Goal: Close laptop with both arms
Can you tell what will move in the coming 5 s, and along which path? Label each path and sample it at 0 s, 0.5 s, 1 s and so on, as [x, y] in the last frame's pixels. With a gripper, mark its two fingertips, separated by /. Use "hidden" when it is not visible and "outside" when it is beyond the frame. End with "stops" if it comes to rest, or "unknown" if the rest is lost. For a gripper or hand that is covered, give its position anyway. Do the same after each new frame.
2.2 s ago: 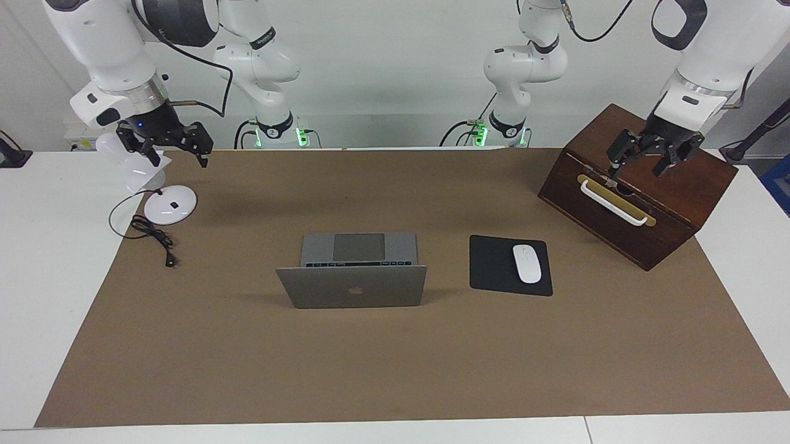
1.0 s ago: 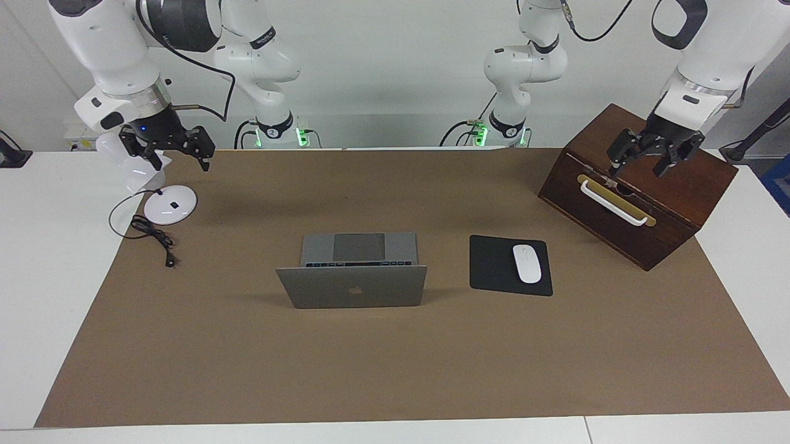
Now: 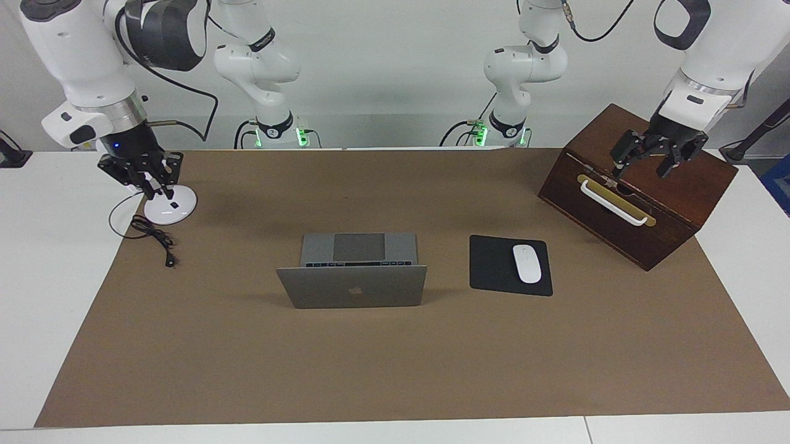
robot's left gripper: [619, 174]/[659, 173] [620, 175]/[659, 173] [633, 180]/[639, 179] [629, 182]/[629, 182] [581, 196]/[581, 196] [526, 201]/[527, 201] [482, 199]/[482, 199] [450, 204]/[450, 204] [425, 213]/[426, 213] [415, 215]/[415, 215] [405, 225]/[406, 226]
robot's right gripper: [151, 196]/[172, 195] [147, 223]/[148, 223] [121, 272]/[121, 272] [155, 327]/[156, 327] [217, 326]/[217, 326] [254, 355]/[254, 355] [305, 336]/[306, 336] [300, 327]/[300, 327] [298, 328]/[298, 328] [276, 323]/[277, 323] [287, 313]/[288, 313]

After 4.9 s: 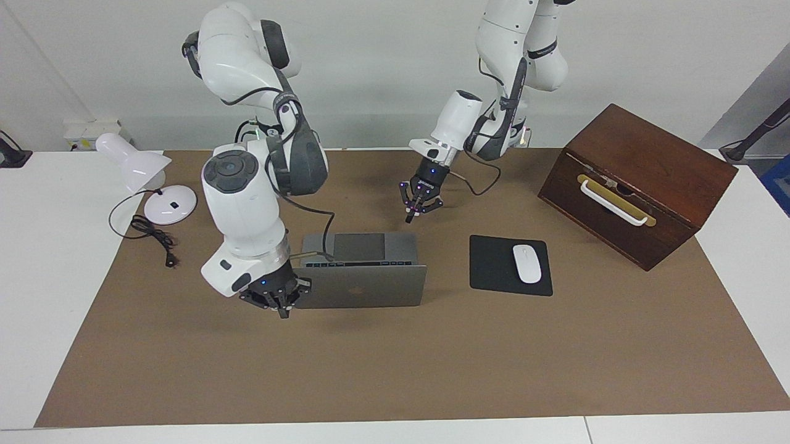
robot's left gripper: [407, 223]/[407, 223] [404, 234]/[404, 234] [406, 240]/[406, 241] [409, 243]/[410, 243] stops
robot's right gripper: [285, 314]/[285, 314] [296, 304]/[296, 304] [308, 294]/[308, 293] [311, 289]/[311, 289] [319, 279]/[320, 279] [321, 264]/[321, 264] [323, 252]/[323, 252] [324, 249]/[324, 249] [326, 254]/[327, 254] stops

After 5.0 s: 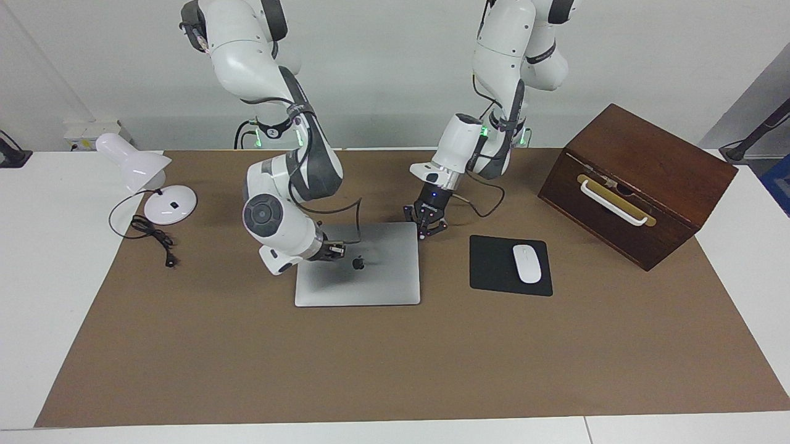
robot's left gripper: [414, 246]/[414, 246] [414, 246]/[414, 246] [414, 246]/[414, 246] [413, 245]/[414, 245] [415, 239]/[415, 239] [416, 233]/[417, 233] [422, 223]/[423, 223] [431, 206]/[431, 206] [453, 194]/[453, 194] [478, 184]/[478, 184] [509, 174]/[520, 176]
robot's right gripper: [330, 257]/[330, 257] [328, 242]/[328, 242] [294, 233]/[294, 233] [242, 226]/[242, 226] [190, 188]/[208, 186] [166, 160]/[214, 156] [168, 149]/[216, 144] [170, 149]/[217, 145] [172, 156]/[218, 152] [191, 156]/[238, 151] [187, 157]/[234, 152]

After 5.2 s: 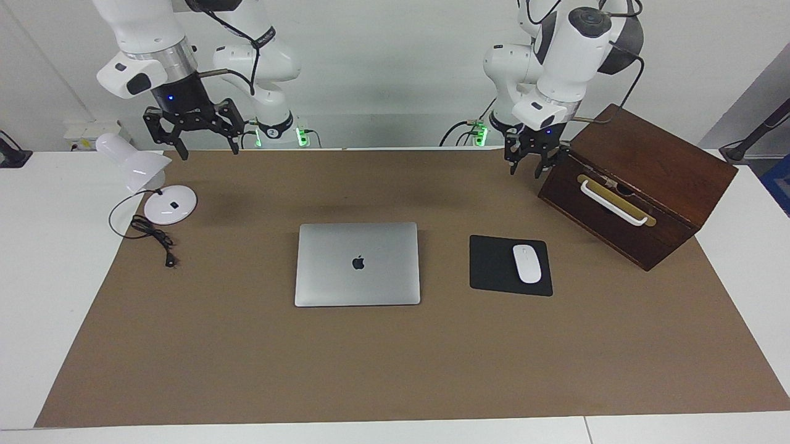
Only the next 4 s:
robot's left gripper: [515, 172]/[538, 175] [549, 169]/[587, 170] [590, 156]/[629, 154] [606, 157]/[644, 155] [605, 172]/[642, 169] [591, 173]/[630, 171] stops
robot's right gripper: [187, 157]/[234, 152] [182, 157]/[229, 153] [169, 155]/[216, 155] stops

